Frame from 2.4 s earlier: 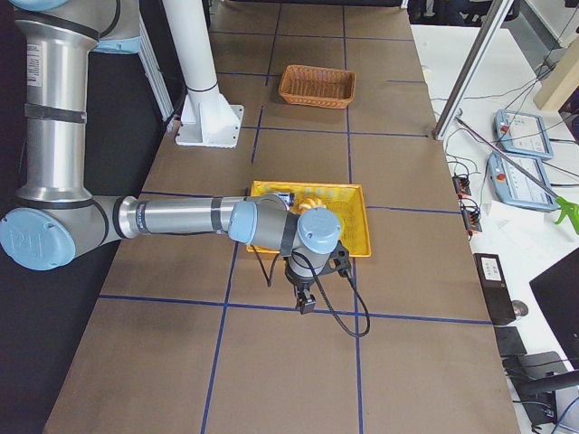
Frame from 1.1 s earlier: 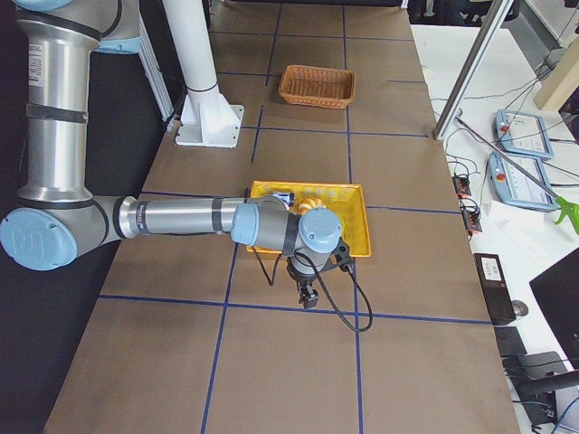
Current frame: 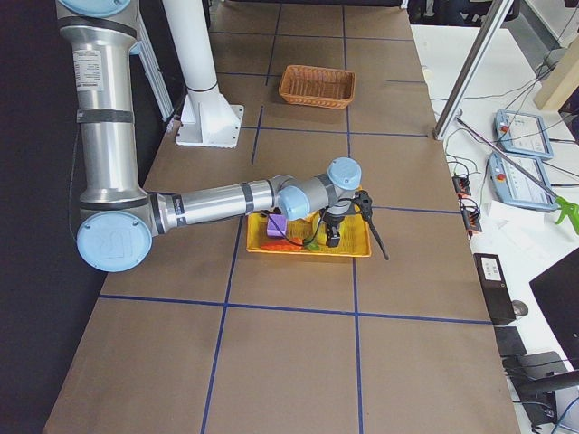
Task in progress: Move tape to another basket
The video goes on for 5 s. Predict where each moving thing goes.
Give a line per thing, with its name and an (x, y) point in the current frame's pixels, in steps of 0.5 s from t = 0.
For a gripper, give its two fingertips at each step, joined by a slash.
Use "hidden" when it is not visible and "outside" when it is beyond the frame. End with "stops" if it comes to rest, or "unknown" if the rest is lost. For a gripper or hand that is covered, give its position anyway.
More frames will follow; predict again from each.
yellow tape roll: (325, 229) (325, 229) (325, 229) (325, 229) (323, 193) (319, 134) (314, 86) (305, 59) (295, 45) (286, 35) (279, 34)
robot's left gripper: outside outside outside outside outside outside (322, 13)/(323, 10) (309, 35)/(313, 25) (292, 34)/(297, 14) (285, 28)/(289, 2) (282, 25)/outside
robot's right gripper: (323, 220)/(328, 244) (329, 220)/(334, 242) (326, 225)/(331, 244) (326, 234)/(328, 243) (334, 204)/(335, 208) (325, 133)/(325, 138) (309, 92)/(308, 97) (304, 71)/(303, 77) (299, 57)/(298, 62) (282, 48)/(280, 53) (273, 47)/(272, 52)

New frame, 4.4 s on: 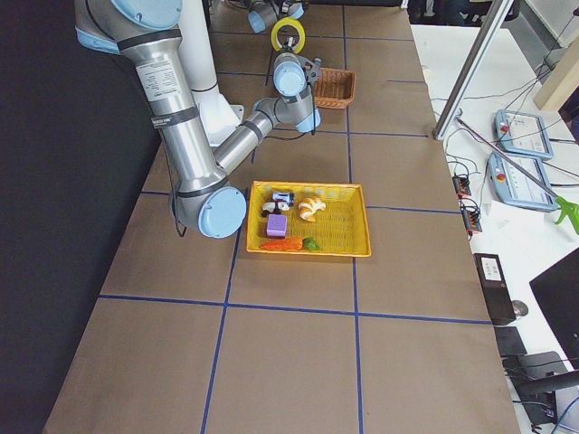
yellow tape roll: (288, 35) (281, 34) (276, 33) (274, 33) (273, 33) (275, 31) (279, 33) (289, 41) (303, 56) (313, 69) (315, 76)
robot's left gripper: (284, 29)/(289, 4) (284, 25)/outside (279, 26)/outside (277, 28)/(282, 0) (276, 27)/(281, 2) (278, 22)/(280, 14) (281, 14)/(281, 14) (291, 25)/(291, 25) (306, 59)/(306, 59) (315, 72)/(315, 72) (320, 84)/(320, 84)
robot's right gripper: (285, 48)/(284, 54) (275, 47)/(273, 53) (272, 45)/(271, 50) (270, 44)/(269, 49) (270, 44)/(269, 49) (271, 42)/(267, 52) (273, 39)/(266, 63) (286, 54)/(279, 80) (314, 93)/(310, 119) (331, 143)/(329, 169) (332, 176)/(333, 202)

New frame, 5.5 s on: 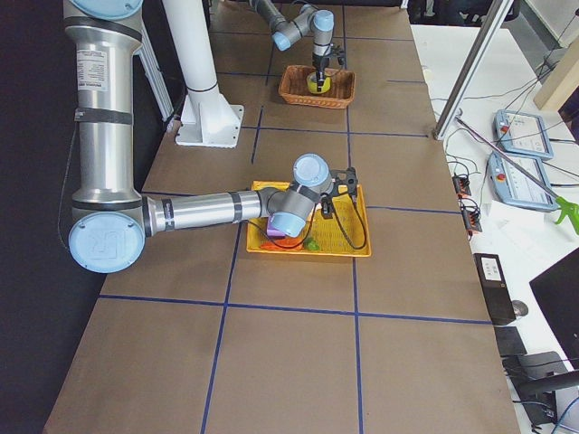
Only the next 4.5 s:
robot's left gripper: (318, 90)/(318, 90) (315, 91)/(315, 91) (315, 86)/(316, 92) (328, 54)/(328, 62) (337, 19)/(333, 26) outside outside outside outside outside
robot's right gripper: (328, 185)/(330, 211) (328, 186)/(329, 211) (328, 184)/(330, 210) (334, 192)/(335, 219) (337, 231)/(344, 260) (324, 260)/(331, 293) (317, 270)/(322, 304) (307, 276)/(311, 310) (301, 279)/(305, 314) (303, 275)/(307, 309)

